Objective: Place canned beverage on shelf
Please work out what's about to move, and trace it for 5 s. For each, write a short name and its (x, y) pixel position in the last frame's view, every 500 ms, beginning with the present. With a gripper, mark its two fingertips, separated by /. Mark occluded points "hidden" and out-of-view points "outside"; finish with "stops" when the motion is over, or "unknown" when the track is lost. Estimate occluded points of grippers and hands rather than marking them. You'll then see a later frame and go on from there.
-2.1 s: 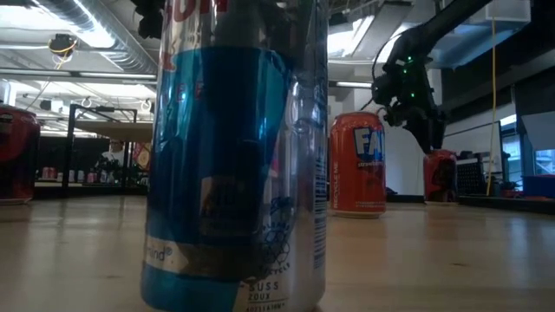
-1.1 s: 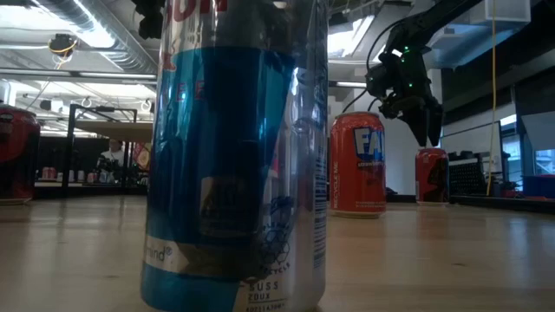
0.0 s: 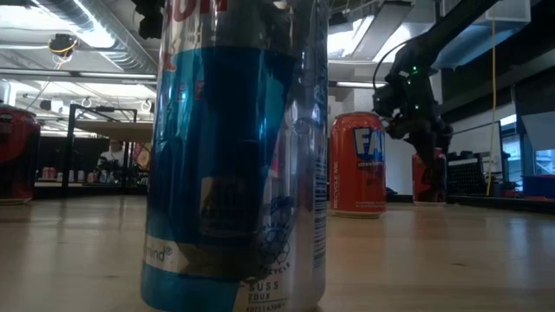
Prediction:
red and black cola can: (429, 176) (418, 176) (407, 160) (388, 148) (358, 136) (317, 130) hidden hidden hidden hidden hidden
robot's left gripper: (193, 46)/(203, 29) (193, 46)/(203, 28) (195, 43)/(204, 24) (198, 38)/(205, 14) (199, 55)/(204, 32) (202, 88)/(207, 67) (204, 100)/(209, 80) (216, 102)/(224, 80) (225, 120)/(238, 97) (237, 143)/(260, 124) (231, 153)/(259, 141)
robot's right gripper: (428, 168)/(440, 167) (414, 168)/(424, 169) (408, 152)/(416, 153) (394, 138)/(399, 142) (357, 124)/(366, 134) (308, 127)/(321, 141) (290, 145)/(306, 157) (303, 153)/(313, 160) (287, 147)/(300, 159) (312, 132)/(317, 137) (284, 140)/(296, 144)

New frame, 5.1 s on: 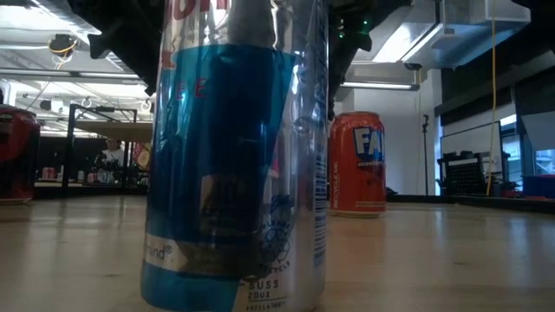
robot's left gripper: (231, 153)/(260, 141) (229, 159)/(256, 145) (219, 153)/(245, 141) (224, 123)/(247, 98) (223, 159)/(251, 145) (208, 161)/(235, 152) (187, 113)/(208, 93) (147, 87)/(156, 63) (146, 88)/(151, 66) (146, 88)/(151, 66) (136, 59)/(131, 22)
robot's right gripper: (285, 141)/(296, 146) (298, 143)/(306, 150) (290, 134)/(295, 145) (303, 111)/(308, 115) (287, 139)/(295, 142) (291, 134)/(296, 142) (274, 70)/(276, 92) (258, 89)/(266, 111) (252, 109)/(260, 128) (248, 138)/(255, 148) (232, 44)/(241, 62)

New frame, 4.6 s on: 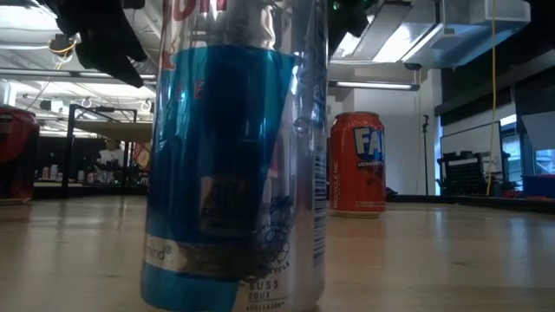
robot's left gripper: (144, 86)/(145, 62) (135, 52)/(129, 12) (134, 51)/(128, 10) (137, 50)/(133, 10) (138, 50)/(133, 9) (138, 49)/(133, 9) (138, 49)/(133, 9) (138, 49)/(133, 9) (145, 42)/outside (181, 25)/outside outside
robot's right gripper: (247, 131)/(254, 142) (240, 37)/(251, 54) (255, 56)/(267, 68) (252, 78)/(264, 88) (254, 82)/(266, 90) (254, 85)/(270, 94) (259, 89)/(273, 95) (269, 94)/(282, 95) (287, 50)/(295, 67) (339, 13)/(333, 45) outside

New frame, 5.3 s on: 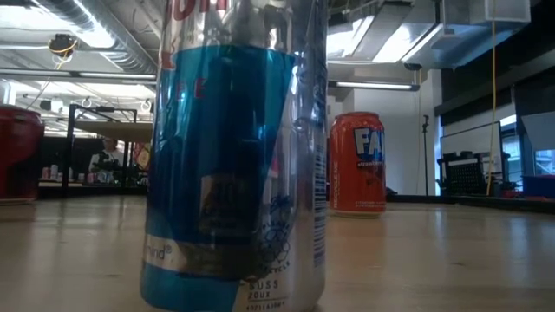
blue and silver Red Bull can: (237, 153) (242, 153) (246, 153) (247, 153) (247, 153) (260, 149) (279, 58) (271, 38) (245, 65) (225, 87) (228, 92)
robot's left gripper: outside outside outside outside (282, 7)/outside (289, 53)/outside (308, 20)/outside outside (220, 38)/(228, 29) (229, 78)/(238, 71) (234, 88)/(243, 81)
robot's right gripper: outside outside outside outside outside outside outside outside/(409, 6) (372, 33)/(379, 49) (362, 46)/(369, 61) (359, 46)/(363, 59)

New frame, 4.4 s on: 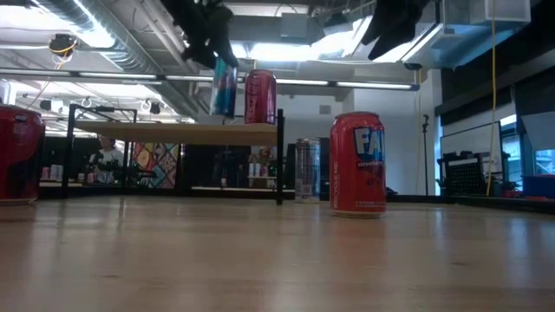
blue and silver Red Bull can: (225, 87) (227, 91) (230, 95) (233, 99) stops
slim silver can: (308, 171) (308, 171) (308, 171) (308, 171) (308, 171) (308, 171) (307, 171) (313, 86) (318, 18) hidden hidden
robot's left gripper: (226, 73)/(235, 66) (233, 87)/(242, 80) (233, 89)/(244, 80) (226, 70)/(239, 58) (207, 23)/(218, 5) (199, 24)/(210, 6) (199, 24)/(211, 6) (201, 21)/(212, 1) outside outside outside
robot's right gripper: (363, 44)/(370, 59) (360, 46)/(365, 60) (357, 47)/(361, 61) (351, 50)/(356, 63) (315, 99)/(322, 106) (299, 127)/(310, 131) (299, 151)/(311, 153) (311, 113)/(315, 118) outside outside outside

